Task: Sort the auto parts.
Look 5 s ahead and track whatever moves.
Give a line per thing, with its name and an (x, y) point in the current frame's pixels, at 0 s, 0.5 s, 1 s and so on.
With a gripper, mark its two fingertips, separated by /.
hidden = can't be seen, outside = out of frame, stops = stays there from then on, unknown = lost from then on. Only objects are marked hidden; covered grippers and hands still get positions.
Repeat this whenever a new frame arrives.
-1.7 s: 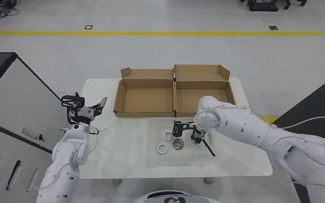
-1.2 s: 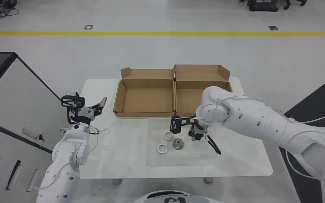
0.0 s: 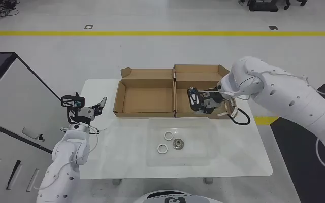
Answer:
small silver bolt: hidden hidden hidden (173, 107) (177, 104) (181, 101) (183, 99) (183, 99) (183, 99) (184, 98) (190, 103)
robot's right gripper: (195, 110)/(195, 110) (177, 105)/(177, 105) (170, 105)/(170, 105) (170, 105)/(170, 105) (166, 103)/(166, 103) (180, 99)/(179, 98) (181, 97)/(181, 97) (181, 97)/(181, 97) (181, 97)/(181, 97) (181, 96)/(181, 96) (186, 97)/(186, 96)

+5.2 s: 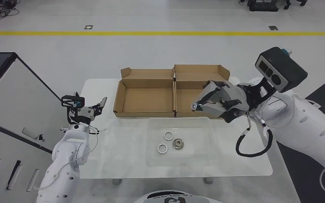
small silver bolt: (194, 107) (197, 112) (210, 110) (212, 109) (208, 113) (210, 117) (211, 115) (217, 114) (233, 114) (234, 108) (215, 73)
robot's right gripper: (192, 102)/(191, 101) (195, 109)/(195, 109) (196, 109)/(195, 109) (228, 98)/(228, 97) (191, 110)/(191, 110) (235, 111)/(234, 110) (212, 107)/(212, 106) (227, 106)/(227, 106) (234, 109)/(234, 108) (234, 109)/(234, 108) (205, 60)/(205, 60)

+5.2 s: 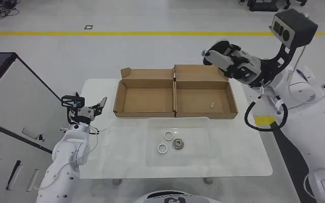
robot's right gripper: (202, 51)/(202, 50) (172, 24)/(172, 24) (165, 42)/(165, 41) (181, 60)/(181, 60) (181, 56)/(181, 56) (189, 72)/(189, 72) (195, 88)/(195, 87) (197, 95)/(197, 95) (198, 101)/(198, 101) (200, 103)/(200, 103) (200, 105)/(201, 101)

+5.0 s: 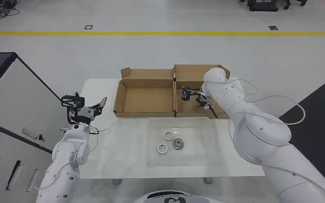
robot's left gripper: (74, 95)/(107, 99) (74, 95)/(107, 99) (74, 95)/(107, 99) (74, 95)/(107, 99) (74, 95)/(107, 99) (75, 95)/(107, 99) (74, 95)/(107, 99) (77, 88)/(111, 96) (104, 85)/(130, 107) (129, 85)/(148, 113) (144, 90)/(159, 119)
robot's right gripper: (200, 105)/(201, 101) (196, 104)/(199, 87) (188, 92)/(194, 69) (180, 81)/(186, 57) (186, 90)/(189, 63) (214, 102)/(215, 73) (223, 105)/(223, 77) stops

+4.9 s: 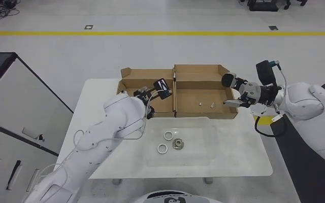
robot's left gripper: (140, 88)/(156, 117) (156, 102)/(167, 132) (165, 111)/(173, 141) (170, 119)/(177, 149) (173, 127)/(179, 156) (176, 126)/(183, 155) (176, 126)/(183, 154) (177, 131)/(181, 151) (177, 136)/(180, 149) stops

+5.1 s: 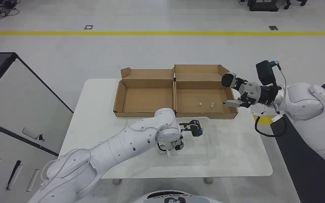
round metal flange hub: (178, 144) (178, 144) (178, 144) (179, 144) (176, 130) (174, 117) (171, 103) (161, 99) (151, 95) (148, 98) (120, 85)
robot's left gripper: (177, 137)/(180, 149) (177, 137)/(180, 150) (177, 137)/(180, 149) (179, 141)/(180, 146) (178, 134)/(180, 140) (178, 120)/(179, 126) (168, 99)/(170, 104) (159, 90)/(160, 96) (149, 90)/(150, 96) (148, 93)/(147, 99) (121, 80)/(115, 85)

